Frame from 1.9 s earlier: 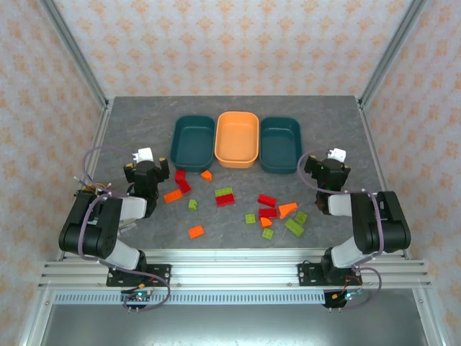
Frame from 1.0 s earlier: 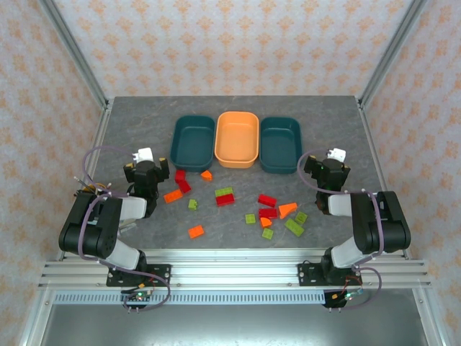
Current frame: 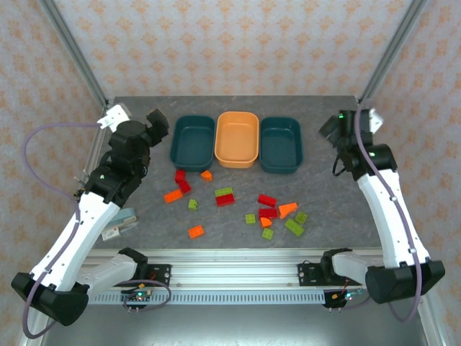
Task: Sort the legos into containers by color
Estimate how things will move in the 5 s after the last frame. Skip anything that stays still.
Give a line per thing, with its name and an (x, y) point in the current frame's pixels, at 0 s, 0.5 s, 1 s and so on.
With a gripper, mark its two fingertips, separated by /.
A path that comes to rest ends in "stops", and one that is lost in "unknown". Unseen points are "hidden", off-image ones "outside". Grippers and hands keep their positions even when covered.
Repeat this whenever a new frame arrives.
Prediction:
small green brick: (301, 217) (301, 217) (301, 217) (300, 218) hidden (281, 148) hidden hidden hidden (279, 143) (279, 143)
robot's left gripper: (130, 130)/(156, 114) (208, 189)/(234, 195) (227, 197)/(252, 210) (229, 198)/(254, 210) (229, 182)/(255, 190) (215, 144)/(240, 138) (205, 152)/(231, 144) (164, 186)/(187, 177) (171, 179)/(189, 175) (174, 176)/(191, 176) (177, 176)/(186, 176)
robot's right gripper: (334, 126)/(356, 145) (305, 214)/(323, 223) (294, 214)/(309, 222) (295, 215)/(305, 221) (303, 192)/(311, 196) (280, 146)/(287, 148) (272, 140)/(285, 145) (240, 166)/(255, 166) (233, 178)/(248, 178) (233, 176)/(247, 177) (232, 175)/(247, 176)

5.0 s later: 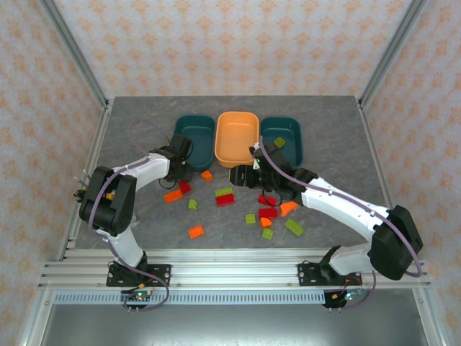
orange wedge brick: (288, 208) (288, 208) (288, 208) (288, 208) (288, 208) (288, 208) (289, 203) (249, 155) (240, 145) stops
robot's left gripper: (177, 176)/(186, 176) (165, 175)/(173, 175) (181, 142)/(189, 141) (185, 153)/(198, 152) (190, 137)/(213, 136) (211, 175)/(235, 179) (209, 178)/(233, 182) (191, 150)/(214, 144) (177, 152)/(200, 142) (162, 179)/(182, 163) (164, 197)/(176, 178)
robot's right gripper: (232, 175)/(247, 176) (233, 171)/(247, 172) (237, 161)/(252, 163) (271, 166)/(287, 174) (292, 196)/(301, 209) (286, 202)/(292, 213) (290, 202)/(293, 207) (245, 142)/(250, 144) (236, 140)/(243, 143) (229, 138)/(240, 141) (245, 162)/(258, 162)

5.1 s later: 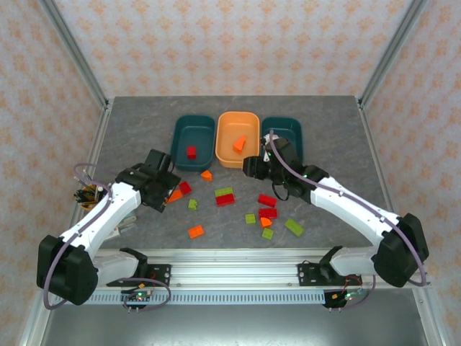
small red brick: (184, 187) (184, 187) (184, 187) (184, 187) (185, 188) (186, 188) (186, 189) hidden (201, 150) (206, 150) hidden
orange rectangular brick: (173, 195) (173, 195) (173, 195) (173, 195) (173, 195) (170, 193) (163, 195) stops
robot's left gripper: (164, 202)/(174, 184) (171, 209)/(171, 191) (171, 176)/(180, 154) (169, 185)/(185, 176) (177, 186)/(192, 182) (181, 190)/(193, 187) (183, 189)/(191, 188) (192, 139)/(200, 137) (196, 150)/(205, 148) (191, 141)/(211, 138) (205, 174)/(227, 174)
robot's right gripper: (246, 163)/(259, 163) (237, 166)/(250, 165) (238, 169)/(251, 168) (239, 169)/(251, 169) (240, 168)/(252, 169) (240, 169)/(253, 169) (239, 168)/(252, 169) (240, 157)/(253, 158) (245, 156)/(258, 159) (289, 185)/(303, 193) (289, 220)/(305, 237)

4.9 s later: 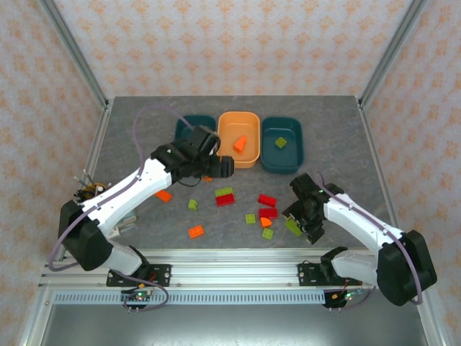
long green brick: (294, 227) (294, 228) (295, 225) (290, 201) (280, 164) hidden hidden hidden hidden hidden hidden
robot's left gripper: (206, 167)/(229, 167) (208, 186)/(230, 188) (207, 191)/(228, 192) (215, 173)/(236, 172) (211, 148)/(231, 141) (194, 158)/(215, 150) (155, 192)/(171, 179) (158, 201)/(170, 189) (159, 204)/(165, 197) (161, 192)/(168, 187) (212, 150)/(220, 148)
robot's right gripper: (290, 220)/(307, 237) (286, 221)/(302, 237) (289, 225)/(302, 236) (284, 175)/(297, 184) (271, 151)/(284, 155) (270, 158)/(287, 162) (230, 162)/(247, 161) (212, 176)/(227, 172) (212, 176)/(227, 173) (218, 172)/(234, 169) (255, 139)/(273, 147)

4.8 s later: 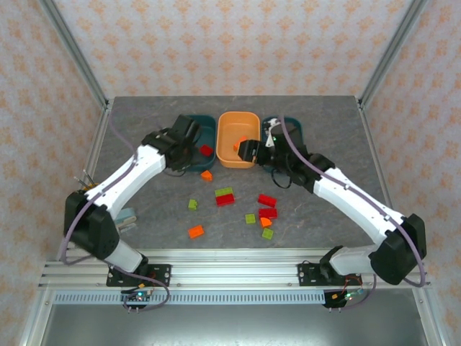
small green brick: (267, 234) (267, 234) (267, 234) (267, 234) (267, 234) (267, 234) (267, 234) (266, 234) hidden hidden (283, 159)
robot's left gripper: (186, 163)/(194, 159) (227, 152)/(235, 151) (223, 156)/(236, 156) (223, 143)/(241, 140) (189, 139)/(214, 134) (163, 199)/(185, 194) (175, 206)/(196, 203) (178, 206)/(198, 204) (187, 192)/(206, 188) (220, 145)/(240, 138) (223, 147)/(242, 140)
robot's right gripper: (241, 148)/(258, 151) (264, 140)/(286, 151) (267, 142)/(290, 154) (271, 150)/(293, 160) (260, 168)/(283, 172) (246, 206)/(266, 206) (260, 230)/(279, 234) (264, 230)/(272, 233) (252, 192)/(260, 194) (281, 152)/(287, 154) (281, 158)/(288, 160)

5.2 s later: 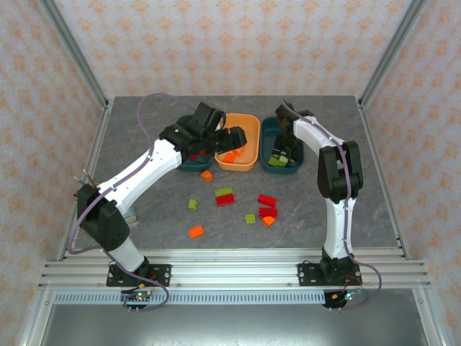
orange rectangular brick: (196, 231) (196, 231) (196, 231) (196, 231) (196, 232) (203, 222) (219, 195) (235, 169) (243, 156) hidden (241, 159)
robot's left gripper: (222, 147)/(242, 140) (197, 162)/(218, 155) (178, 212)/(200, 205) (182, 234)/(203, 224) (190, 233)/(202, 227) (195, 214)/(207, 209) (217, 147)/(229, 144) (237, 150)/(247, 147) (237, 153)/(252, 149) (214, 147)/(234, 141) (144, 201)/(166, 190)
robot's right gripper: (279, 156)/(290, 159) (270, 134)/(284, 138) (247, 191)/(264, 190) (235, 211)/(254, 207) (235, 209)/(254, 206) (244, 192)/(264, 192) (269, 134)/(287, 144) (267, 134)/(283, 147) (265, 136)/(281, 149) (244, 153)/(263, 158) (191, 197)/(210, 195)

